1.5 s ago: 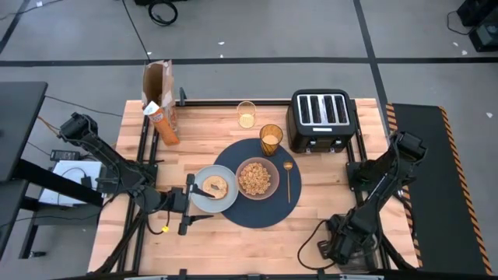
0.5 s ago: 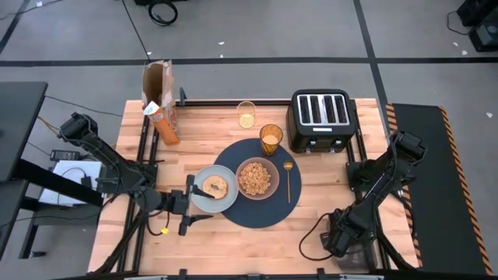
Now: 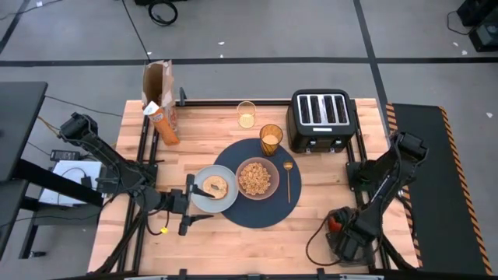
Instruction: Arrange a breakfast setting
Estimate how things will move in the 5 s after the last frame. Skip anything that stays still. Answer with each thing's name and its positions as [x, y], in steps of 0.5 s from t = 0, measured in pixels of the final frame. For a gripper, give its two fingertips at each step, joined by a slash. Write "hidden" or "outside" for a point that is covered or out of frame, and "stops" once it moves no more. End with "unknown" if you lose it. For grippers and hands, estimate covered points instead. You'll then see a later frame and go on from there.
red apple: [336, 224] [327, 215] [318, 206] [306, 200] [295, 196] [289, 196] [284, 196] [283, 196] [282, 196] [280, 194] [279, 193]
robot's left gripper: [216, 198]/[214, 216] [226, 193]/[224, 211] [254, 195]/[254, 214] [276, 192]/[276, 214] [295, 188]/[296, 210] [293, 183]/[295, 204] [291, 185]/[292, 206] [292, 187]/[292, 205] [292, 186]/[292, 208] [289, 181]/[291, 201] [290, 182]/[291, 201]
robot's right gripper: [352, 240]/[352, 240] [364, 226]/[364, 226] [341, 212]/[341, 211] [323, 199]/[323, 198] [314, 193]/[315, 192] [307, 193]/[307, 192] [300, 192]/[301, 191] [301, 192]/[301, 192] [300, 192]/[300, 191] [297, 190]/[297, 189] [293, 189]/[293, 189]

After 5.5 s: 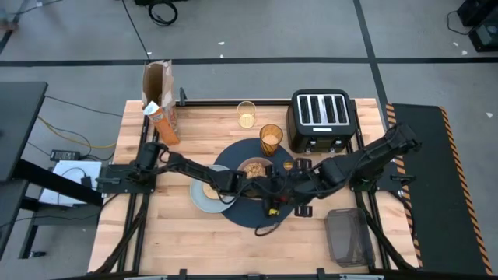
red apple: [282, 194] [261, 188] [250, 173] [239, 158] [227, 143] [228, 143] [228, 143] [228, 143] [228, 143] [231, 144] [233, 145]
robot's left gripper: [290, 184]/[291, 203] [276, 182]/[277, 201] [232, 141]/[238, 156] [236, 138]/[241, 152] [236, 137]/[240, 150] [236, 139]/[240, 152] [235, 136]/[239, 149] [236, 137]/[240, 150] [236, 136]/[240, 150] [235, 139]/[239, 153] [225, 143]/[229, 157]
robot's right gripper: [291, 191]/[291, 188] [292, 184]/[293, 172] [260, 179]/[263, 167] [235, 165]/[238, 154] [230, 145]/[232, 134] [226, 139]/[227, 129] [229, 144]/[229, 137] [230, 140]/[230, 137] [230, 140]/[230, 139] stops

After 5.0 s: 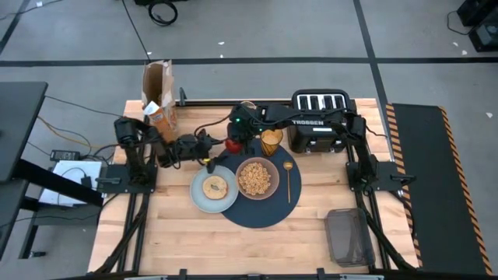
robot's left gripper: [225, 143]/[229, 157] [219, 137]/[223, 152] [217, 133]/[222, 149] [216, 135]/[221, 150] [217, 134]/[221, 149] [219, 153]/[218, 161] [220, 153]/[220, 153] [220, 164]/[220, 165] [219, 173]/[219, 174] stops
robot's right gripper: [234, 140]/[234, 140] [235, 145]/[235, 145] [234, 148]/[234, 146] [231, 148]/[231, 143] [229, 140]/[229, 135] [250, 144]/[250, 141] [289, 157]/[289, 156] [270, 190]/[270, 189] [257, 202]/[257, 195] [259, 204]/[259, 197] [258, 211]/[257, 204]

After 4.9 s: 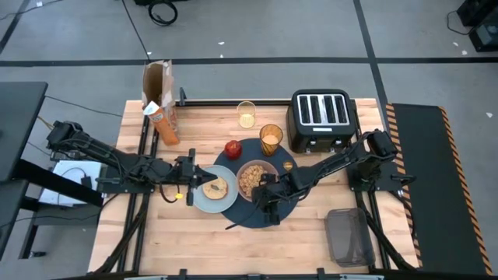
robot's left gripper: [218, 177]/[218, 178] [216, 173]/[216, 173] [222, 159]/[222, 160] [211, 144]/[211, 145] [207, 153]/[207, 154] [195, 153]/[195, 153] [198, 160]/[198, 160] [196, 161]/[196, 161] [194, 163]/[194, 164] stops
robot's right gripper: [259, 210]/[258, 203] [252, 201]/[251, 193] [270, 165]/[271, 158] [297, 151]/[298, 145] [307, 151]/[307, 151] [319, 152]/[319, 151] [312, 158]/[312, 157] stops

